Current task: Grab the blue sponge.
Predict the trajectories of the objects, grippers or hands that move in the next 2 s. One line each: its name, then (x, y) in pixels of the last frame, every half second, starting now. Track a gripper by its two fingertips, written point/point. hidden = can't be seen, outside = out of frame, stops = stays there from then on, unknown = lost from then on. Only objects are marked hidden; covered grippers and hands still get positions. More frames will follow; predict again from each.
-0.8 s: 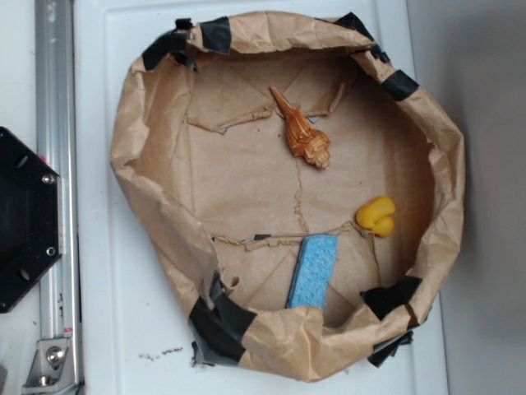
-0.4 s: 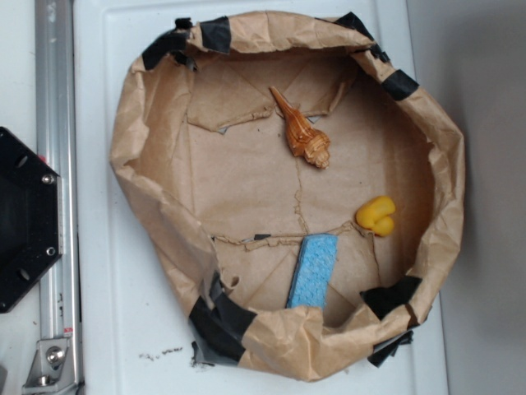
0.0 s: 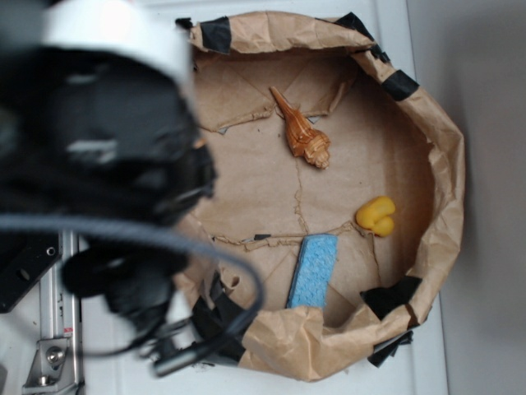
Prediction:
blue sponge: (312, 275) (312, 275) (312, 275) (297, 267) (288, 262)
black robot gripper: (103, 202)/(152, 259) (218, 190)/(268, 238) (279, 235)/(327, 275) (276, 242)/(302, 277) (275, 246)/(288, 279)

